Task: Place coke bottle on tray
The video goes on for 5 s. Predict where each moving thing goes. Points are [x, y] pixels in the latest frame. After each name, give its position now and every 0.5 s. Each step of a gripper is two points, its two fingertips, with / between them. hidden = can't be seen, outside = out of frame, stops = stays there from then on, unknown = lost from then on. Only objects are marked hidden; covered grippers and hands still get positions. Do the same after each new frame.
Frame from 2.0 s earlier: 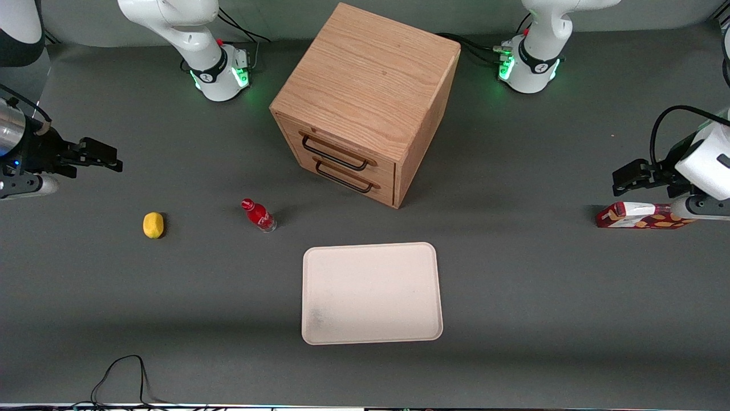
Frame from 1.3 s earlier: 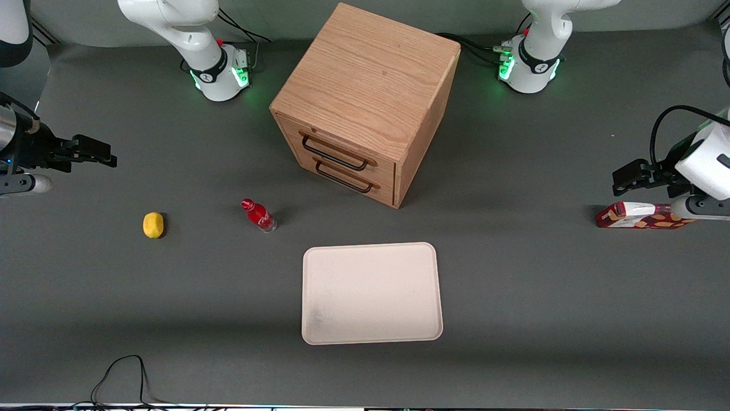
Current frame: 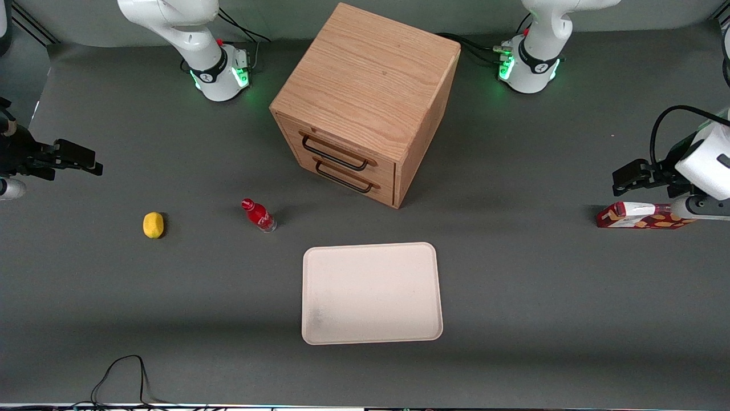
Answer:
red coke bottle: [259, 215] [259, 215] [259, 215] [259, 215] [259, 215] [259, 215] [259, 215] [259, 215] [259, 215] [259, 215] [242, 206]
gripper: [57, 176]/[100, 171] [83, 190]/[127, 183] [150, 187]/[194, 181] [181, 175]/[226, 170] [196, 193]/[237, 189] [218, 210]/[254, 207] [228, 213]/[261, 210] [230, 209]/[260, 206] [239, 210]/[255, 208] [242, 209]/[253, 208] [226, 200]/[238, 199]

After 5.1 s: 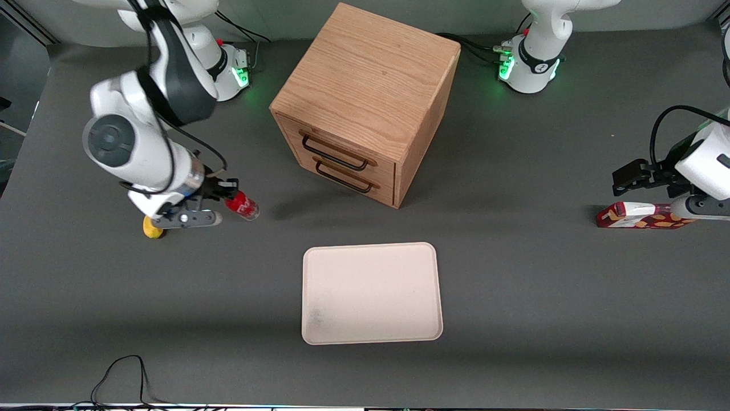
red coke bottle: [240, 204] [193, 176] [186, 186] [220, 226] [255, 266] [281, 292] [298, 302] [314, 312] stops
gripper: [220, 197]/[232, 196] [158, 166]/[173, 166] [152, 180]/[166, 180] [199, 237]/[212, 236] [237, 268]/[249, 266] [262, 295]/[275, 291] [286, 311]/[298, 307] [295, 307]/[307, 303] [296, 299]/[307, 295] [294, 300]/[310, 295] [284, 301]/[319, 292]

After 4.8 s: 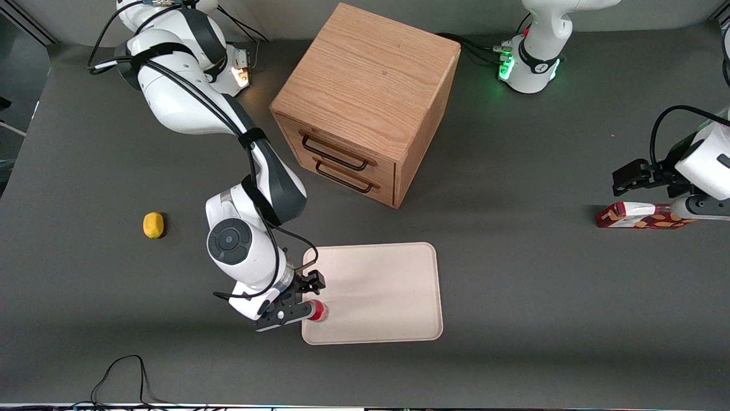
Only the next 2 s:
gripper: [287, 301]/[317, 293] [283, 302]/[319, 293] [255, 279]/[294, 271] [156, 243]/[197, 240] [78, 209]/[120, 209]

